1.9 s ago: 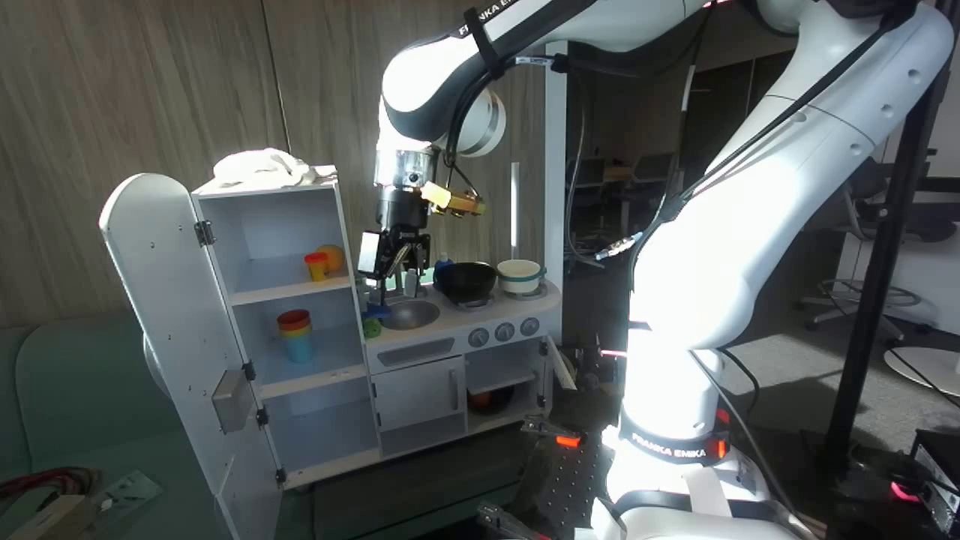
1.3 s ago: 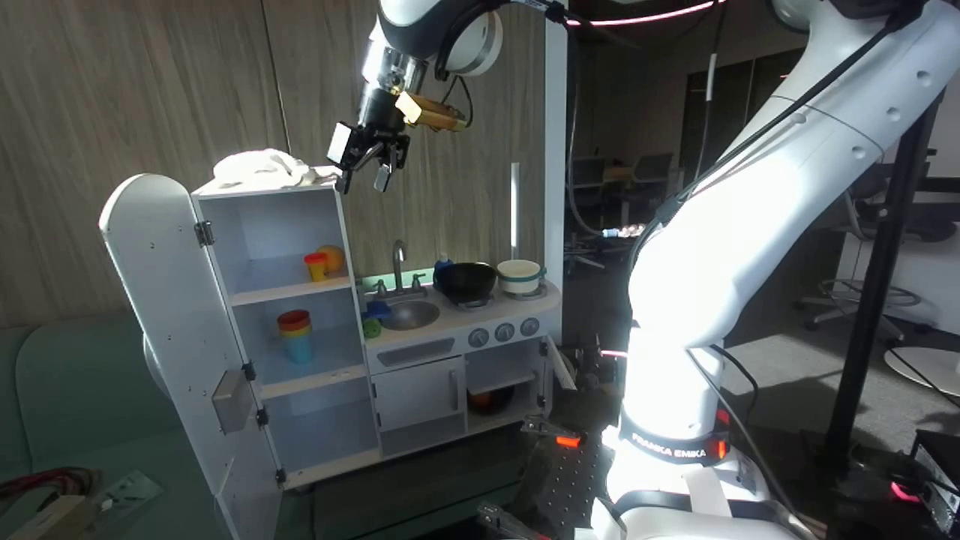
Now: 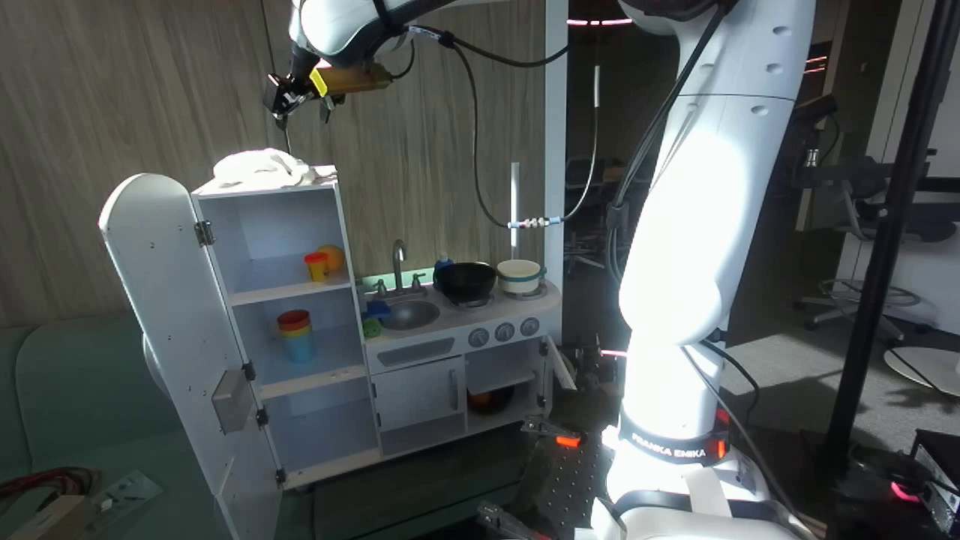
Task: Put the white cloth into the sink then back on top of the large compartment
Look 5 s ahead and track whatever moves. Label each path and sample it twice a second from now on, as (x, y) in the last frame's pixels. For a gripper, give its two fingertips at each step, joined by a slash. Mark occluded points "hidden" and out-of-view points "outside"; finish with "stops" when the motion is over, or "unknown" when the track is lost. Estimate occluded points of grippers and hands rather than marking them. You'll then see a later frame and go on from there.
white cloth: (264, 170) (264, 170) (264, 170) (264, 170) (264, 170) (263, 170) (262, 171) (288, 158) (350, 151) (395, 189) (401, 233)
gripper: (321, 118)/(282, 125) (313, 113)/(273, 116) (310, 126)/(273, 131) (297, 142)/(260, 148) (293, 161)/(257, 169) (282, 161)/(262, 164) (276, 167)/(273, 167) (302, 134)/(298, 135) (365, 108)/(362, 108) (391, 143)/(388, 144) (404, 197)/(402, 197)

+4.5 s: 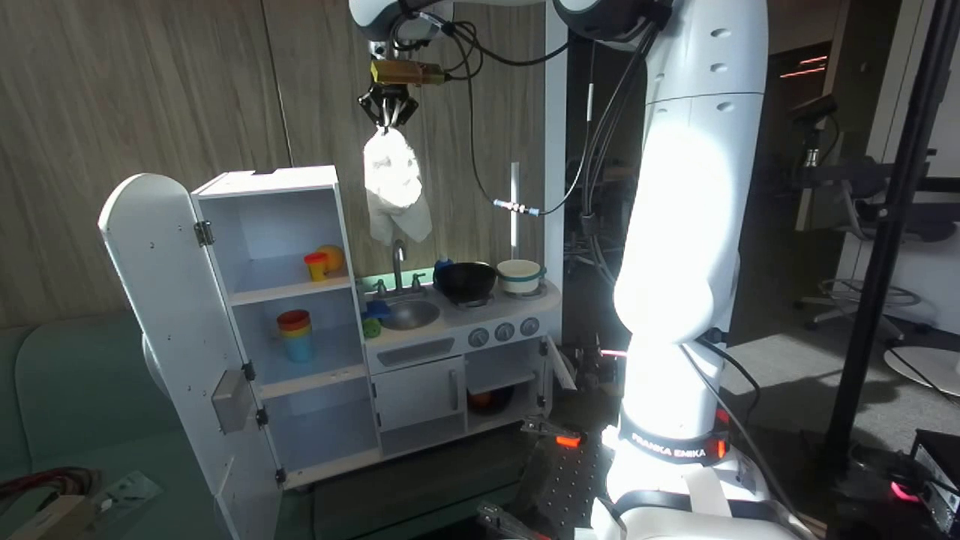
white cloth: (394, 186) (401, 230) (404, 272) (397, 297) (403, 311) (404, 313) stops
gripper: (391, 139)/(388, 140) (403, 194)/(400, 194) (400, 233)/(398, 233) (387, 274)/(384, 274) (404, 291)/(401, 291) (408, 298)/(404, 298) (409, 288)/(397, 288) (416, 296)/(393, 297) (420, 311)/(390, 314) (429, 317)/(399, 323) (419, 324)/(405, 327)

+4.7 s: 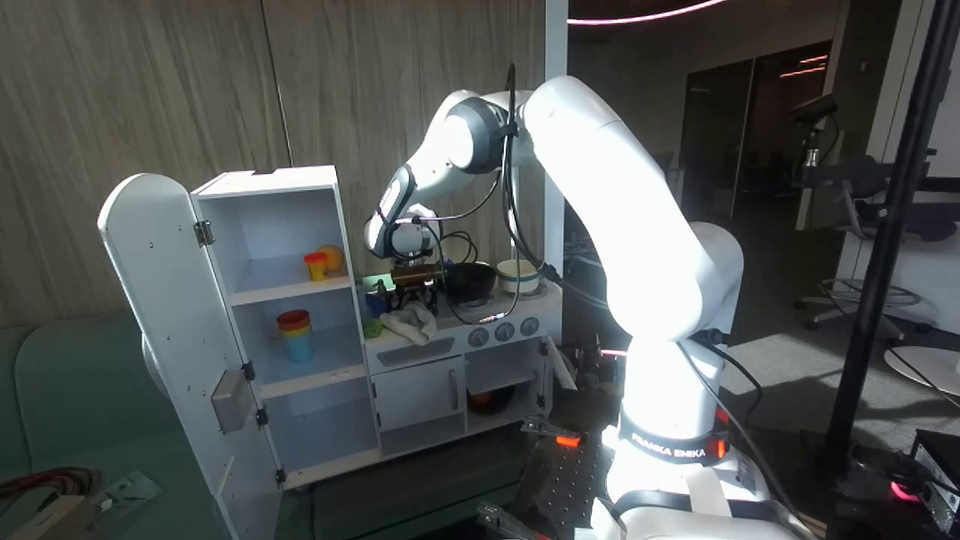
white cloth: (410, 321) (410, 315) (410, 316) (411, 317) (411, 318) (412, 318) (413, 317) (415, 307) (414, 290) (407, 275) (400, 248)
gripper: (426, 321)/(403, 325) (412, 325)/(404, 326) (418, 329)/(412, 330) (417, 329)/(411, 331) (418, 329)/(412, 330) (418, 328)/(412, 329) (416, 322)/(411, 323) (421, 299)/(416, 299) (410, 276)/(405, 275) (401, 265)/(395, 263) (402, 229)/(396, 225)

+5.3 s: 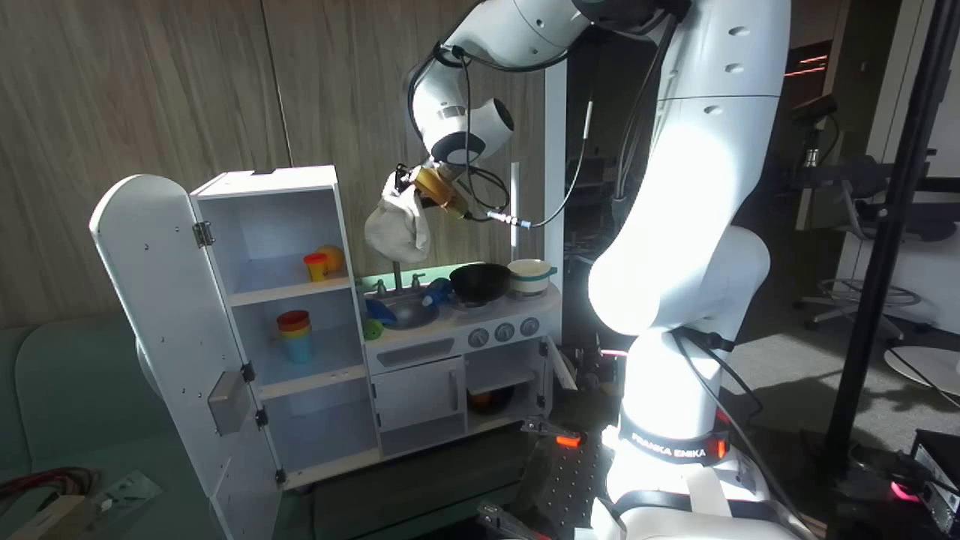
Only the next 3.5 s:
white cloth: (398, 225) (372, 183) (336, 135) (323, 138) (313, 148) (304, 158) stops
gripper: (401, 207)/(395, 203) (385, 162)/(379, 157) (351, 95)/(343, 89) (313, 104)/(305, 99) (310, 121)/(290, 111) (326, 117)/(287, 95) (363, 138)/(328, 116) (405, 203)/(374, 184)

